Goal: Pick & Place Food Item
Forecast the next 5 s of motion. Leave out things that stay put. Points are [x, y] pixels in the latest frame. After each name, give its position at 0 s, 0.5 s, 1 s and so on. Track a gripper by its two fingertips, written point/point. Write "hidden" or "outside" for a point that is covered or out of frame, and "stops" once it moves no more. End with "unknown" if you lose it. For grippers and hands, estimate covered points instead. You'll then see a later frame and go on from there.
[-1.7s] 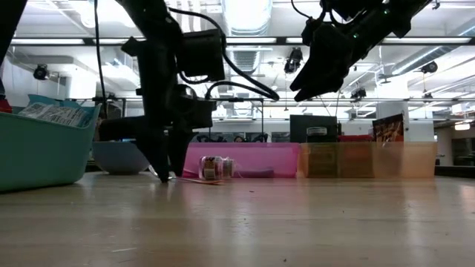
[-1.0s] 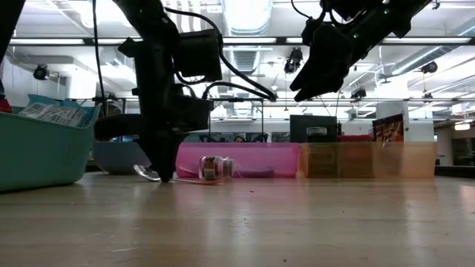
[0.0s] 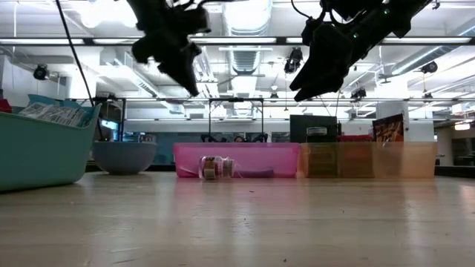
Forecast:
metal spoon: [192, 95] [212, 112] [219, 145] [216, 162] [212, 169] stops
teal basket of snack packets: [43, 148] [43, 148] [41, 139] [40, 134] [40, 133] [40, 133] [40, 134] [41, 135] [43, 141] [45, 146] [45, 147]
robot's left gripper: [196, 95]/[196, 95] [217, 96]/[217, 96] [220, 140]/[220, 140] [221, 157]/[221, 157] [215, 162]/[215, 162] [215, 162]/[215, 162] [215, 161]/[214, 161] [221, 140]/[220, 141] [222, 97]/[225, 93] [218, 92]/[221, 91] [208, 103]/[205, 104]
robot's right gripper: [290, 90]/[294, 101] [292, 92]/[296, 103] [292, 93]/[296, 103] [292, 93]/[296, 103] [292, 93]/[296, 103] [293, 93]/[296, 103] [293, 93]/[296, 104] [293, 93]/[297, 104] [292, 93]/[296, 104] [296, 98]/[299, 108] [303, 108]/[304, 115]

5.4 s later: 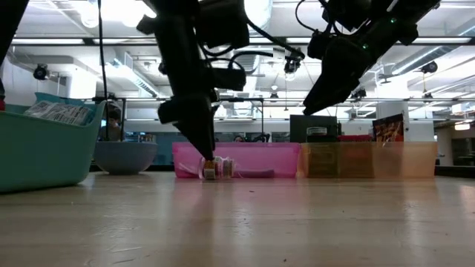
small glass spice jar: [217, 168] [217, 168] [218, 168] [219, 168] [221, 162] [237, 99] [249, 58] [256, 43] [262, 31] [262, 33] [281, 43]
robot's left gripper: [212, 149]/[210, 156] [215, 156]/[214, 163] [219, 160]/[219, 168] [219, 173]/[217, 183] [219, 174]/[220, 180] [238, 107]/[241, 101] [250, 71]/[257, 63] [259, 52]/[265, 40] [265, 39]/[272, 27] [265, 40]/[272, 27] [266, 40]/[277, 18]
robot's right gripper: [304, 106]/[304, 115] [306, 104]/[304, 114] [306, 104]/[304, 114] [306, 103]/[304, 113] [306, 102]/[303, 112] [301, 71]/[291, 85] [278, 19]/[275, 51] [265, 21]/[267, 54] [266, 14]/[266, 49] [266, 16]/[265, 33] [266, 13]/[264, 30]

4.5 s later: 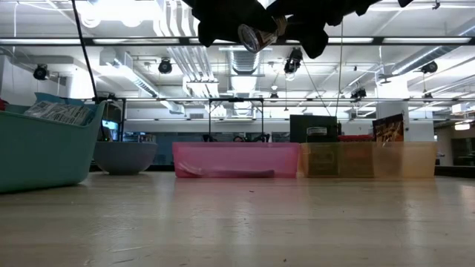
small glass spice jar: [261, 33] [280, 43] [298, 53] [316, 63] [331, 100] [341, 131] [344, 145] hidden hidden hidden hidden
robot's left gripper: [265, 40]/[272, 27] [266, 39]/[276, 19] [247, 39]/[262, 2] [197, 38]/outside [187, 19]/outside [158, 20]/outside [151, 21]/outside [150, 22]/outside [150, 22]/outside [149, 23]/outside [147, 28]/outside
robot's right gripper: [266, 17]/[265, 34] [266, 13]/[264, 30] [271, 20]/[270, 36] [310, 53]/[314, 59] [334, 89]/[341, 91] [337, 134]/[344, 134] [337, 154]/[343, 155] [335, 160]/[341, 160] [334, 160]/[343, 161] [335, 159]/[345, 159] [337, 134]/[347, 137]

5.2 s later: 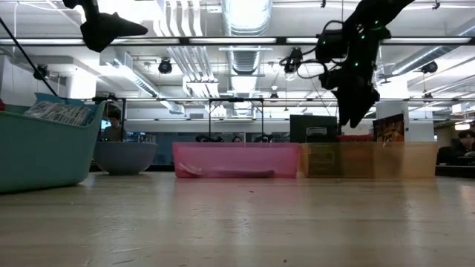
robot's left gripper: [147, 30]/outside [144, 29]/outside [132, 37]/outside [121, 59]/[94, 26] [115, 57]/[80, 22] [116, 80]/[79, 46] stops
robot's right gripper: [342, 127]/[352, 130] [342, 94]/[346, 97] [333, 16]/[333, 17] [343, 18]/[342, 19] [364, 26]/[362, 27] [380, 66]/[378, 68] [390, 79]/[388, 80] [399, 53]/[396, 54] stops

